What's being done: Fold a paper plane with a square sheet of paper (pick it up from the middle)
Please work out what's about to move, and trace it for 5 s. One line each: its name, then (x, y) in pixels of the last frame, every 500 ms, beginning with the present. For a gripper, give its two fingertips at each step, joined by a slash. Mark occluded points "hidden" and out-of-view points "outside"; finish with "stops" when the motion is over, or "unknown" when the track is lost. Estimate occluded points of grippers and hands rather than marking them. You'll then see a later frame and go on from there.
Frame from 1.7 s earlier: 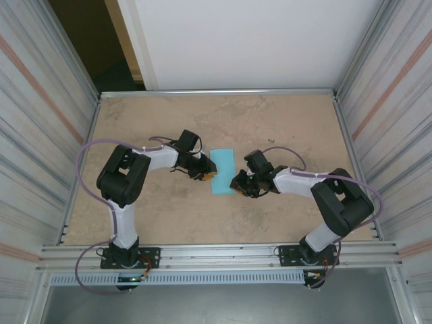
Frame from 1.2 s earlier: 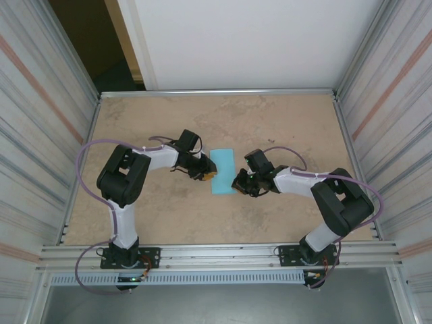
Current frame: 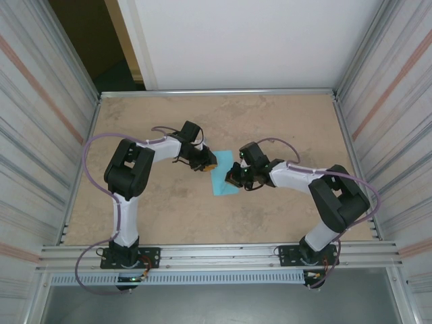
robot's left gripper: (214, 168)/(217, 166) (214, 168)/(217, 166) (214, 168)/(217, 166) (214, 168)/(217, 167) (215, 168)/(217, 167) (215, 168)/(217, 167) (215, 168)/(217, 167) (215, 168)/(217, 167) (215, 168)/(217, 167) (207, 151)/(210, 149) (198, 155)/(201, 152)
robot's right gripper: (226, 180)/(227, 180) (218, 175)/(218, 175) (218, 176)/(218, 176) (217, 175)/(218, 175) (217, 176)/(217, 176) (217, 176)/(218, 176) (218, 177)/(218, 177) (217, 177)/(218, 177) (217, 177)/(217, 177) (213, 174)/(218, 177) (211, 173)/(218, 177)

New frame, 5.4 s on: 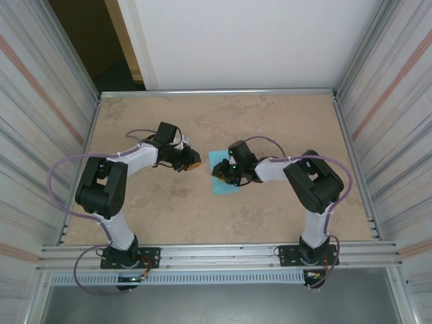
robot's left gripper: (199, 165)/(202, 163) (212, 173)/(212, 172) (215, 173)/(216, 173) (212, 176)/(213, 176) (212, 177)/(213, 177) (212, 177)/(213, 176) (219, 173)/(219, 173) (222, 185)/(222, 185) (221, 188)/(221, 188) (219, 187)/(219, 187) (214, 191)/(214, 191)
robot's right gripper: (213, 174)/(218, 177) (218, 177)/(218, 177) (217, 177)/(218, 178) (217, 177)/(217, 178) (219, 174)/(220, 174) (223, 177)/(224, 177) stops

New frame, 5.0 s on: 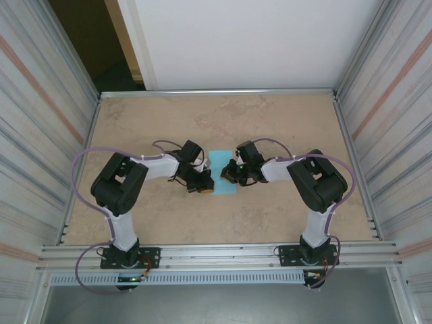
robot's left gripper: (214, 191)/(214, 191) (211, 189)/(212, 189) (216, 187)/(216, 187) (214, 189)/(214, 189) (214, 189)/(214, 189) (214, 189)/(214, 189) (214, 191)/(214, 190) (213, 192)/(213, 192) (215, 185)/(216, 185) (218, 178)/(218, 178) (215, 181)/(215, 181)
robot's right gripper: (222, 177)/(222, 177) (222, 177)/(222, 177) (222, 176)/(222, 177) (222, 174)/(222, 174) (217, 180)/(217, 180) (218, 182)/(219, 182) (218, 181)/(218, 181) (226, 175)/(226, 175) (229, 170)/(229, 170) (229, 170)/(229, 170) (235, 165)/(235, 165)

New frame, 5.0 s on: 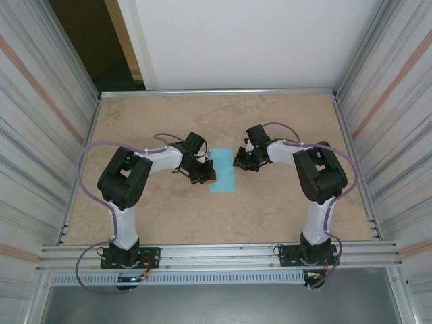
light blue paper: (221, 170) (221, 170) (221, 170) (221, 170) (221, 170) (221, 170) (224, 155) (226, 142) (228, 135) (229, 136) (218, 136)
robot's left gripper: (215, 181)/(215, 181) (216, 173)/(218, 172) (213, 173)/(216, 172) (211, 175)/(213, 174) (211, 175)/(213, 174) (211, 175)/(213, 173) (200, 157)/(207, 150) (211, 149)/(216, 140) (219, 145)/(221, 140) (220, 144)/(221, 143) (215, 148)/(215, 148)
robot's right gripper: (235, 165)/(235, 165) (230, 165)/(239, 169) (225, 169)/(231, 174) (224, 170)/(229, 175) (222, 171)/(225, 174) (221, 172)/(222, 173) (223, 158)/(223, 158) (231, 136)/(232, 136) (231, 137)/(231, 137) (231, 137)/(232, 138) (246, 140)/(254, 148)

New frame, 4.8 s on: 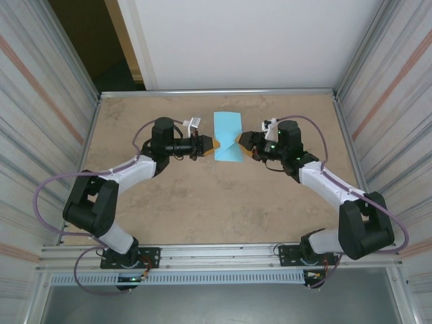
light blue paper: (228, 138) (204, 134) (202, 154) (206, 158) (211, 161) (210, 162) (218, 166) (233, 169) (232, 169) (228, 171) (226, 172)
robot's left gripper: (219, 146)/(219, 146) (200, 144)/(201, 144) (199, 156)/(200, 157) (220, 167)/(229, 169) (178, 162)/(194, 152) (161, 162)/(175, 149) (165, 164)/(178, 150) (190, 172)/(203, 163) (207, 178)/(216, 173) (206, 182)/(213, 178) (208, 187)/(215, 184)
robot's right gripper: (236, 140)/(241, 145) (257, 146)/(270, 156) (273, 151)/(286, 163) (277, 155)/(289, 168) (229, 162)/(244, 170) (199, 165)/(208, 169) (208, 178)/(216, 180) (229, 169)/(235, 172) (233, 176)/(236, 179) (227, 178)/(231, 180) (227, 180)/(231, 181)

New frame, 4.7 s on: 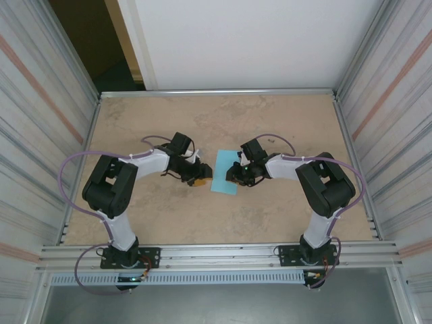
light blue paper: (226, 172) (227, 172) (227, 173) (227, 173) (228, 173) (228, 172) (227, 171) (227, 171) (226, 171) (223, 177) (218, 183)
robot's left gripper: (206, 183)/(213, 179) (210, 187)/(216, 184) (214, 184)/(220, 181) (218, 177)/(221, 175) (218, 175)/(218, 175) (218, 174)/(218, 174) (218, 174)/(218, 174) (218, 174)/(218, 174) (217, 174)/(217, 173) (202, 160)/(206, 157) (214, 166)/(217, 164)
robot's right gripper: (227, 179)/(230, 181) (227, 180)/(231, 182) (228, 180)/(231, 182) (228, 180)/(231, 182) (227, 179)/(234, 180) (215, 182)/(228, 178) (217, 185)/(228, 180) (220, 183)/(225, 180) (222, 181)/(222, 181) (217, 187)/(217, 187) (210, 193)/(210, 192)

